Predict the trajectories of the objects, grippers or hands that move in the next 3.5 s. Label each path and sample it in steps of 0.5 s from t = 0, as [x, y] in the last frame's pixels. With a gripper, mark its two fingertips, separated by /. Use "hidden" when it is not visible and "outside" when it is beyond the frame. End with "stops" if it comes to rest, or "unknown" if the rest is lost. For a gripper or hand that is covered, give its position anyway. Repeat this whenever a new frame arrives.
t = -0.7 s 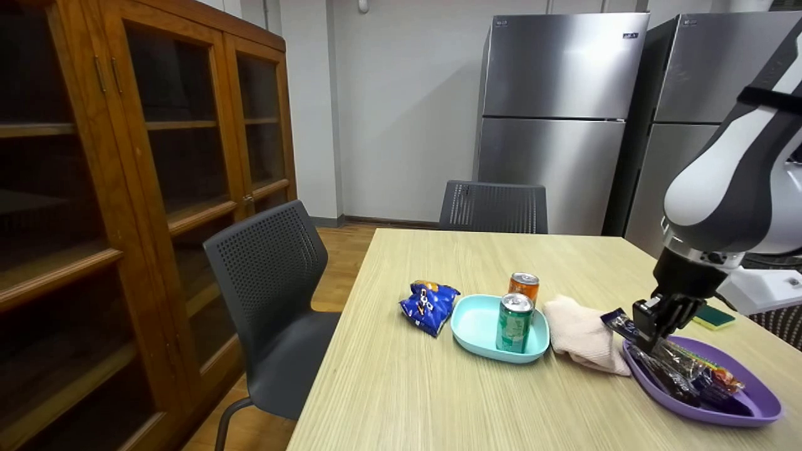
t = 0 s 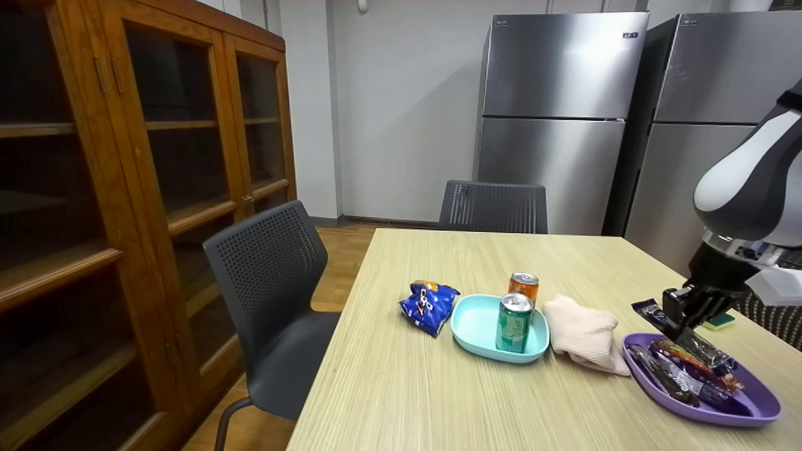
silver and black snack bar: [684, 336] [703, 348] [722, 361] [736, 370] [739, 373] stops
gripper: [676, 336]/[669, 337] [694, 339]/[686, 339] [715, 358]/[707, 358] [728, 370]/[718, 369] [730, 354]/[700, 354] [699, 309]/[667, 317] [649, 293]/[626, 308] [632, 303]/[616, 323]

